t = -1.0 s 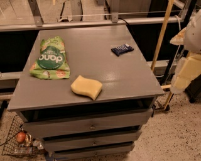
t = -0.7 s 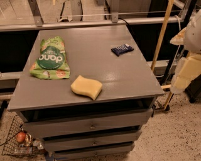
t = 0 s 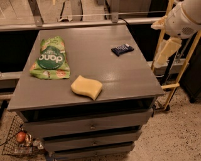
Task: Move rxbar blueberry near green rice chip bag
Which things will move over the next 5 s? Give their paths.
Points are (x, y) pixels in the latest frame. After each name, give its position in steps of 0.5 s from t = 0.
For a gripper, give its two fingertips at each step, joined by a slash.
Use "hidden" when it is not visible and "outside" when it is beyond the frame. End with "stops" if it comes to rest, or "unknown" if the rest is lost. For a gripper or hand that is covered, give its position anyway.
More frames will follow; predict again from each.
dark blue rxbar: (122, 50) (122, 50) (122, 50) (122, 50) (122, 50) (122, 50) (122, 50) (122, 50) (122, 51) (121, 49) (119, 41)
robot gripper: (156, 66)/(151, 27) (145, 61)/(143, 26) (134, 56)/(134, 25) (126, 56)/(130, 28) (120, 56)/(125, 30) (116, 57)/(122, 33) (116, 59)/(121, 37) (116, 58)/(119, 42) (116, 56)/(117, 47) (115, 54)/(116, 45) (113, 46)/(114, 36)

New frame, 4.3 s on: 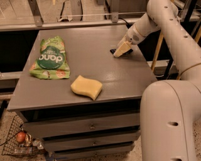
dark blue rxbar: (121, 52) (119, 44) (117, 36) (113, 31) (102, 33) (91, 34) (85, 39) (81, 46) (76, 53) (76, 53) (73, 53)
robot gripper: (116, 56)/(117, 47) (114, 49)/(114, 39) (112, 41)/(112, 31) (107, 37)/(107, 26) (98, 39)/(96, 27) (89, 41)/(85, 28) (83, 46)/(78, 34) (79, 53)/(74, 41) (75, 59)/(69, 47) (74, 60)/(69, 48) (73, 59)/(67, 47)

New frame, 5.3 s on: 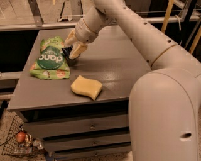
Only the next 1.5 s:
dark blue rxbar: (71, 53) (72, 56) (73, 59) (74, 61)
robot gripper: (72, 58)/(65, 45) (82, 59)/(74, 39) (93, 61)/(83, 33) (100, 62)/(89, 29)

